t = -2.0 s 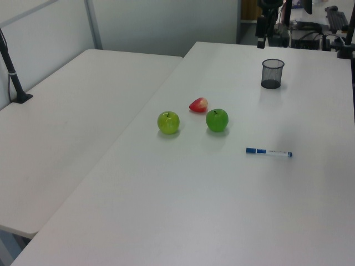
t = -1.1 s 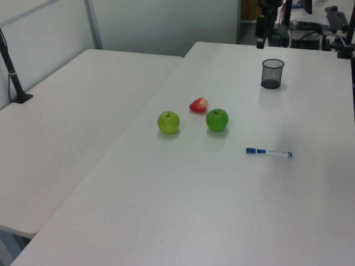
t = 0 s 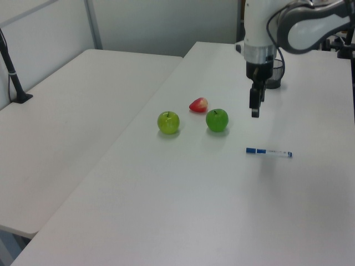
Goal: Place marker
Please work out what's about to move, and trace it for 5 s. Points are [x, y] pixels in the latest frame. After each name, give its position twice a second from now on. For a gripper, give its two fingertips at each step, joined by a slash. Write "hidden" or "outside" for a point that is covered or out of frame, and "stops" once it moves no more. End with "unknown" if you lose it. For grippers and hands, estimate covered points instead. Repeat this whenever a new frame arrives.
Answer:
blue and white marker: [269, 152] [269, 152] [269, 152] [269, 152] [269, 151] [269, 149] [265, 129] [268, 89] [274, 70] [283, 56] [281, 44]
gripper: [260, 102]/[255, 116] [262, 127]/[258, 143] [261, 139]/[258, 153] [259, 143]/[256, 155] [256, 149]/[255, 153] [256, 149]/[255, 152] [252, 129]/[251, 132] [256, 83]/[255, 86] [261, 69]/[260, 71] [275, 51]/[274, 53] [271, 43]/[270, 45]

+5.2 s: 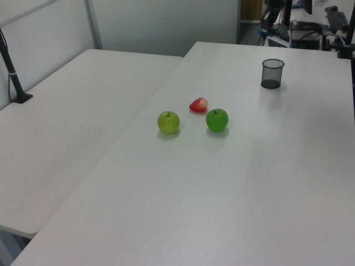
blue and white marker: [276, 39] [268, 37] [266, 48] [267, 56] [267, 59] [270, 71] stops
gripper: [265, 34]/[264, 36] [259, 29]/[257, 31] [259, 41]/[257, 43] [259, 48]/[257, 50] [260, 50]/[257, 52] [262, 47]/[256, 53] [265, 44]/[254, 54] [251, 44]/[239, 52] [241, 47]/[231, 57] [255, 54]/[250, 66] [275, 43]/[271, 55]

